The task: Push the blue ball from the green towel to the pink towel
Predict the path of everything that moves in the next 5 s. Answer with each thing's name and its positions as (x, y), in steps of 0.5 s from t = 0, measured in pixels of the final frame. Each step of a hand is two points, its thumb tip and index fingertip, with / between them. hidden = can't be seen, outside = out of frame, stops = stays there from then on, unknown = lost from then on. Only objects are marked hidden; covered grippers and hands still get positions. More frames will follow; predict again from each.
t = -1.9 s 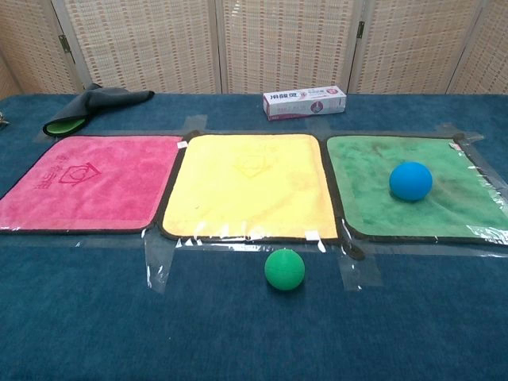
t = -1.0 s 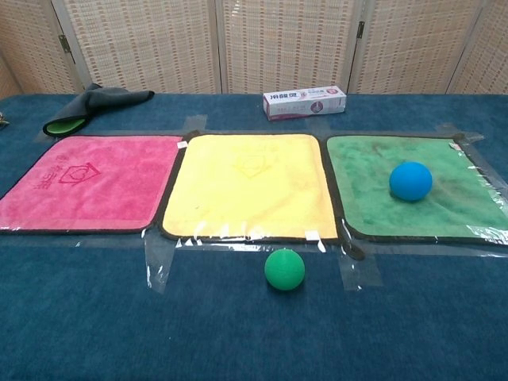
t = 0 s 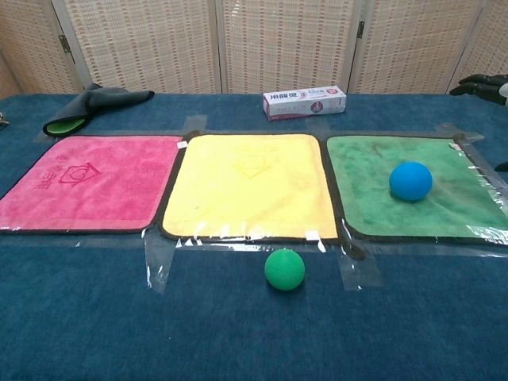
blue ball: (410, 181) (410, 181) (396, 181) (369, 189) (365, 190) (366, 190) (346, 185) (309, 180) (300, 184) (300, 184) (261, 181)
right robot hand: (495, 168)/(450, 93) (454, 178)/(411, 111) (420, 178)/(377, 112) (380, 169)/(341, 98) (410, 185)/(361, 115) (416, 200)/(361, 133) (361, 197)/(310, 132) (329, 184)/(279, 116) (350, 179)/(297, 110) (334, 190)/(279, 130) (278, 190)/(216, 133)

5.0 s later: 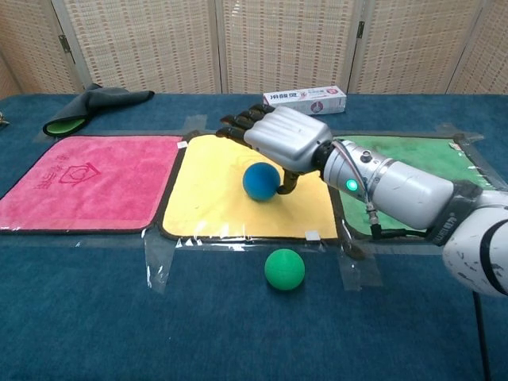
blue ball: (261, 181) (237, 179) (240, 179) (240, 179) (240, 179) (240, 179) (240, 179) (240, 179) (240, 179) (240, 179) (236, 181)
left robot hand: outside outside outside outside (43, 69)/(91, 42) (148, 103)/(214, 90) (215, 127)/(264, 124) (244, 141)/(279, 147) (255, 154)/(278, 164) (256, 165)/(271, 178) (255, 172)/(262, 188)
right robot hand: (278, 190)/(216, 133) (244, 183)/(180, 121) (302, 168)/(240, 95) outside outside outside outside outside outside outside outside

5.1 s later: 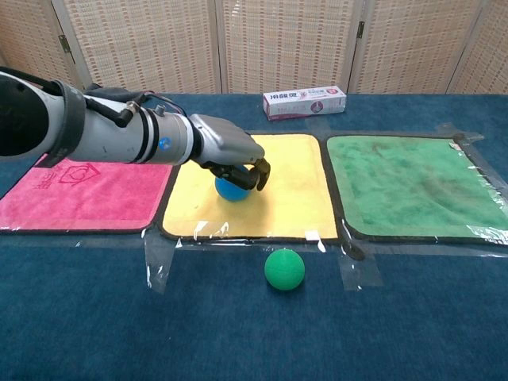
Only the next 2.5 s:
blue ball: (233, 182) (217, 187) (183, 181) (151, 172) (122, 171) (117, 171)
left robot hand: (255, 171)/(260, 189) (237, 179)/(240, 196) (202, 170)/(205, 186) (164, 157)/(167, 173) (134, 149)/(137, 165) (134, 117)/(148, 127)

